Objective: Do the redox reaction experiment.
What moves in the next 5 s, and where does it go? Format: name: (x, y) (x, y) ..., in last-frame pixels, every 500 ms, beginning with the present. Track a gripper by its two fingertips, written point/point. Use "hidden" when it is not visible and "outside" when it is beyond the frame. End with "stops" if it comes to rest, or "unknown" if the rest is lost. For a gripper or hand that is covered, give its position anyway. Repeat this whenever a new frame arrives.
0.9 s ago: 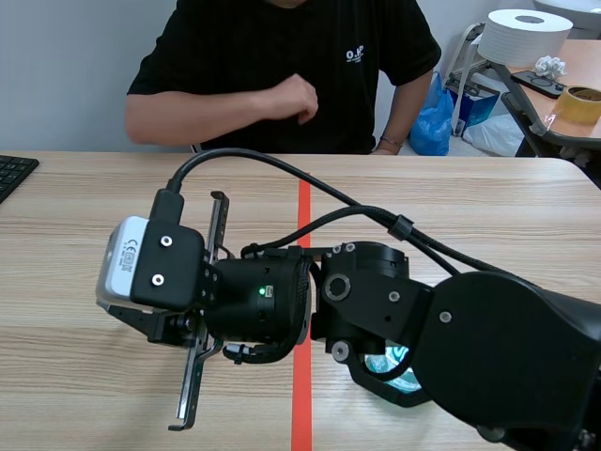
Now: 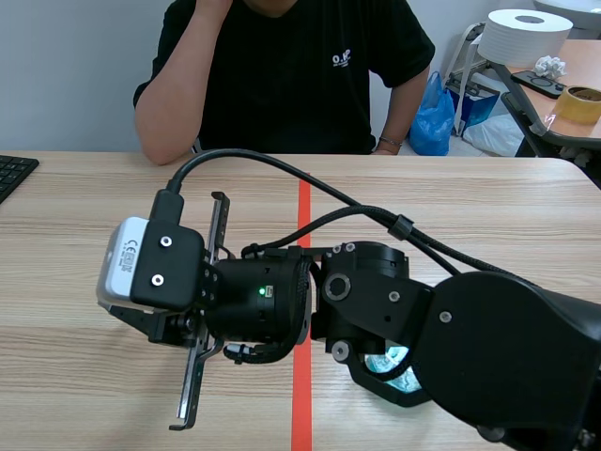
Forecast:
robot's right gripper: (110, 297)/(110, 297) (67, 274)/(67, 274) (16, 71)/(16, 71) outside outside outside outside (175, 194)/(249, 83) (267, 291)/(309, 166) (251, 371)/(283, 242) (205, 351)/(243, 236)

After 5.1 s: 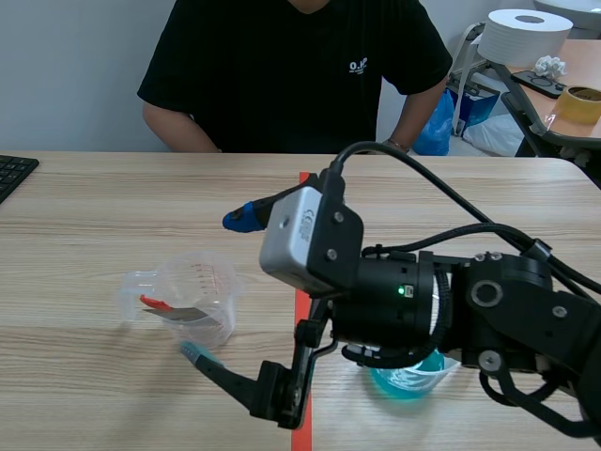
metal plate with red clip: (178, 313) (178, 313) (180, 309) (180, 296) (179, 277) (168, 223) (148, 115) (240, 137) (311, 155) (402, 173) (447, 179)
robot's right gripper: (191, 345)/(230, 231) (159, 325)/(200, 220) (167, 300)/(191, 238) (172, 270)/(175, 263) (165, 237)/(166, 234) (137, 174)/(139, 172) outside (221, 36)/(224, 34) (312, 66)/(314, 63) (414, 94)/(415, 91) (509, 103)/(511, 101)

